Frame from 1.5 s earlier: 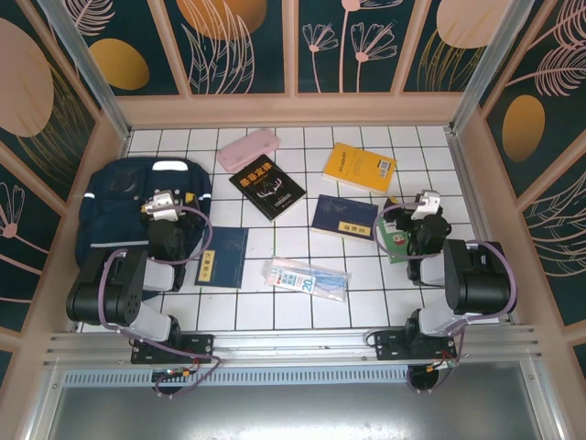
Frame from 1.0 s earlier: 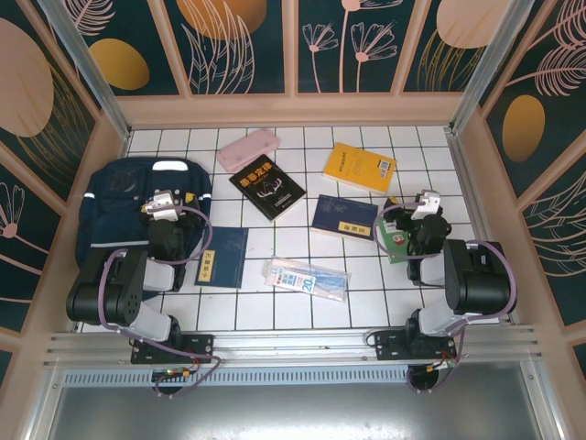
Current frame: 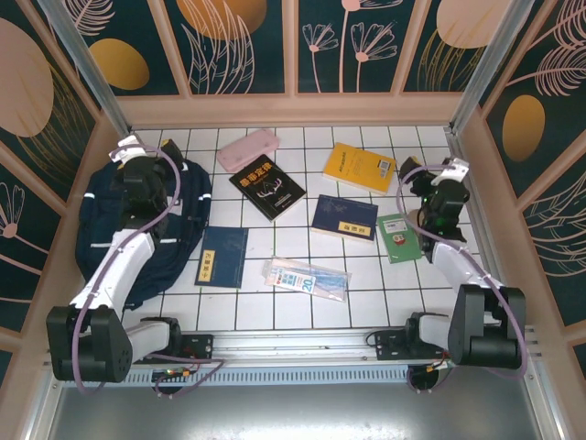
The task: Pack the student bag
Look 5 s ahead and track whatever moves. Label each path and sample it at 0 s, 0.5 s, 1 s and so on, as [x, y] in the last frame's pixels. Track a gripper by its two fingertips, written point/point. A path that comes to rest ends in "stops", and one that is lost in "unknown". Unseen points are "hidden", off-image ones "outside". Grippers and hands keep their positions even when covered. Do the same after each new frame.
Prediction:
navy backpack: [143, 227] [143, 227] [143, 227] [160, 222] [183, 214] [201, 208] [201, 208] [198, 208] [195, 201] [197, 191] [198, 183]
pink pencil case: [247, 150] [247, 150] [247, 150] [254, 148] [264, 144] [271, 141] stops
black book with orange title: [267, 187] [267, 187] [267, 187] [281, 188] [300, 188] [313, 189] stops
thick navy book with yellow label: [344, 218] [344, 218] [344, 218] [353, 218] [364, 218] [373, 218] stops
thin blue notebook with yellow label: [222, 257] [222, 257] [222, 257] [228, 261] [238, 267] [244, 271] stops
clear plastic ruler set pouch: [307, 279] [307, 279] [307, 279] [310, 281] [314, 284] stops
small green notebook: [399, 238] [399, 238] [399, 238] [405, 243] [413, 250] [418, 255] stops
brown glasses case: [424, 234] [424, 234] [424, 234] [430, 235] [439, 236] [445, 236] stops
robot's left gripper: [131, 161]/[164, 145] [159, 183]/[186, 172] [178, 180]/[198, 172] [201, 180]/[202, 179] [243, 181]/[244, 181] [255, 182]/[263, 181] [216, 227]/[234, 223] [203, 240]/[216, 237] [178, 226]/[188, 223] [180, 207]/[190, 205] [178, 189]/[188, 188]
robot's right gripper: [414, 159]/[443, 171] [379, 153]/[404, 167] [325, 172]/[352, 179] [323, 177]/[349, 184] [321, 179]/[348, 185] [311, 180]/[332, 185] [275, 195]/[289, 198] [268, 194]/[273, 195] [263, 187]/[264, 187] [263, 179]/[263, 179] [264, 185]/[264, 185]

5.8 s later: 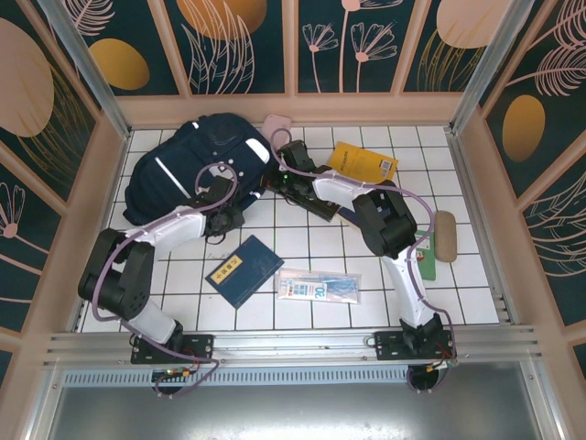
navy backpack: [199, 171] [199, 171] [199, 171] [199, 171] [200, 173] [205, 175] [212, 176] [220, 177] [232, 176] [246, 175] [251, 175]
robot's left gripper: [223, 224]/[235, 218] [227, 230]/[238, 224] [231, 223]/[233, 222] [221, 232]/[221, 232] [191, 240]/[191, 240] [214, 237]/[214, 237] [234, 240]/[234, 240] [226, 238]/[226, 238] [190, 232]/[190, 232] [220, 223]/[220, 223] [247, 228]/[247, 228]
robot's right gripper: [263, 184]/[264, 184] [263, 184]/[263, 184] [263, 184]/[263, 184] [264, 183]/[265, 183] [266, 183]/[267, 183] [267, 171]/[282, 177] [255, 205]/[271, 213] [263, 205]/[264, 205] [282, 186]/[284, 187] [296, 155]/[310, 161] [299, 186]/[315, 195]

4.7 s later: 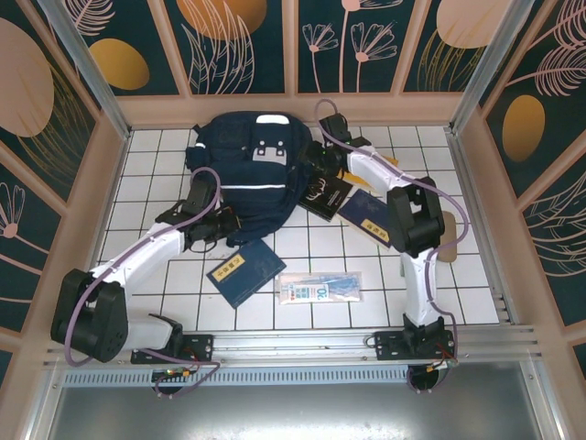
navy backpack: [251, 175] [251, 175] [251, 175] [251, 175] [252, 173] [254, 172] [256, 172] [277, 170] stops
robot's left gripper: [235, 225]/[235, 225] [249, 229]/[249, 229] [248, 229]/[248, 229] [247, 229]/[247, 229] [237, 226]/[237, 226] [210, 213]/[210, 213] [214, 203]/[214, 203] [256, 206]/[256, 206] [268, 212]/[268, 212] [265, 217]/[265, 217] [236, 209]/[236, 209]
robot's right gripper: [304, 158]/[321, 166] [283, 196]/[298, 206] [271, 207]/[285, 218] [274, 215]/[279, 219] [283, 212]/[283, 213] [301, 194]/[301, 194] [339, 163]/[344, 167] [322, 180]/[338, 192] [304, 211]/[319, 231] [304, 218]/[305, 219] [323, 214]/[324, 214]

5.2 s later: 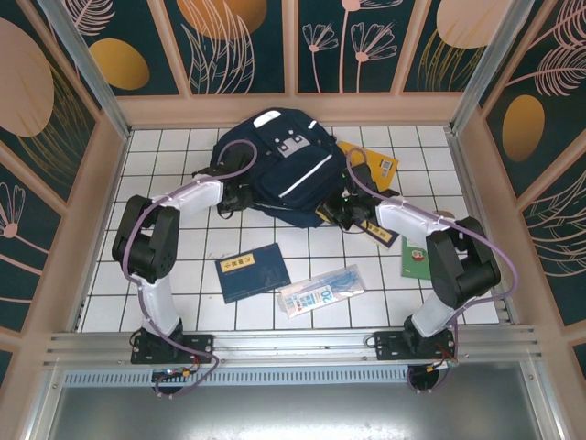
navy backpack: [279, 167] [248, 171] [217, 175] [198, 178] stops
robot's left gripper: [236, 204]/[236, 204] [209, 198]/[209, 198] [179, 225]/[179, 225] [184, 222]/[206, 214] [248, 200]/[268, 192] [282, 211]/[291, 208] [283, 209]/[293, 206] [283, 212]/[294, 207] [287, 212]/[295, 206] [291, 208]/[296, 202] [299, 198]/[301, 196]
robot's right gripper: [321, 212]/[322, 212] [300, 191]/[301, 191] [268, 194]/[268, 194] [289, 189]/[304, 193] [324, 179]/[338, 182] [331, 190]/[340, 192] [314, 206]/[327, 209] [326, 185]/[341, 187] [324, 193]/[330, 194] [328, 194]/[334, 195] [324, 196]/[333, 199]

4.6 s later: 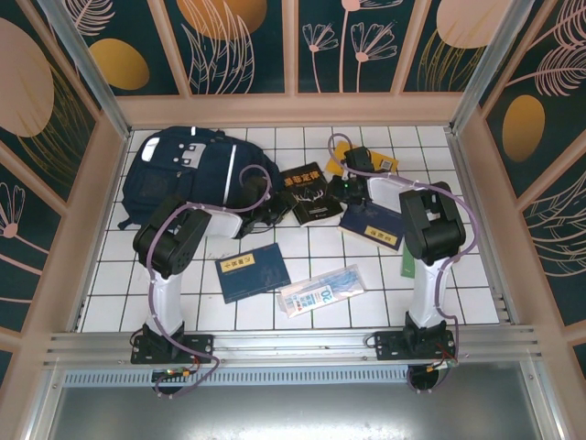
navy backpack: [199, 177] [199, 177] [199, 177] [199, 177] [199, 177] [199, 177] [199, 177] [205, 176] [217, 174] [223, 174] [226, 175]
black book with orange title: [309, 194] [310, 189] [315, 175] [318, 164] [319, 166] [323, 173] [323, 177] [309, 175] [287, 170] [254, 167] hidden
robot's left gripper: [291, 208]/[296, 202] [300, 198]/[301, 197] [302, 186]/[303, 184] [308, 176]/[308, 174] [300, 179]/[301, 177] [259, 162]/[271, 158] [233, 182]/[250, 182] [241, 181]/[241, 181] [227, 151]/[228, 151] [230, 147]/[230, 147] [238, 147]/[238, 147]
robot's right gripper: [329, 194]/[334, 195] [324, 196]/[333, 199] [324, 174]/[341, 190] [325, 161]/[328, 179] [333, 167]/[333, 169] [337, 174]/[338, 176] [337, 176]/[338, 178] [330, 176]/[331, 178] [311, 166]/[312, 168] [272, 166]/[273, 168] [230, 167]/[232, 169]

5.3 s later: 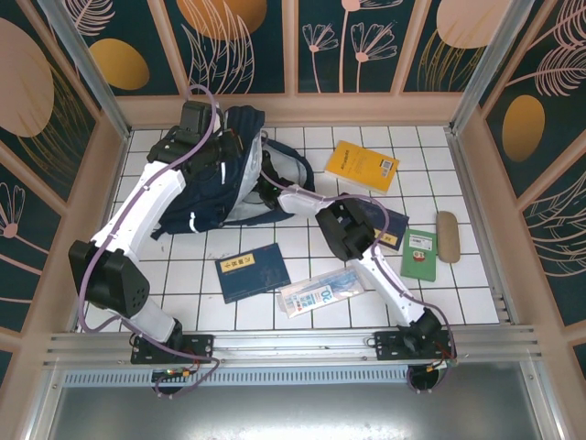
navy backpack: [227, 174] [230, 175] [233, 177] [234, 181] [231, 182] [231, 182] [231, 182] [231, 182] [228, 181] [221, 180] [213, 178]
yellow book: [362, 168] [362, 168] [362, 168] [362, 168] [362, 168] [354, 169] [339, 172] [341, 172] [341, 172] [333, 169] [324, 166]
robot's left gripper: [235, 144]/[236, 144] [236, 145]/[237, 145] [246, 149]/[246, 149] [259, 163]/[265, 161] [276, 156]/[288, 153] [300, 174]/[310, 170] [322, 173]/[331, 169] [323, 184]/[329, 180] [316, 185]/[321, 183] [307, 184]/[312, 181] [303, 180]/[308, 177]
robot's right gripper: [214, 173]/[216, 176] [232, 166]/[243, 179] [290, 162]/[303, 174] [360, 166]/[376, 177] [378, 149]/[392, 160] [371, 166]/[383, 176] [345, 171]/[359, 181] [362, 147]/[376, 155] [354, 166]/[366, 173] [344, 175]/[352, 182] [339, 163]/[345, 170]

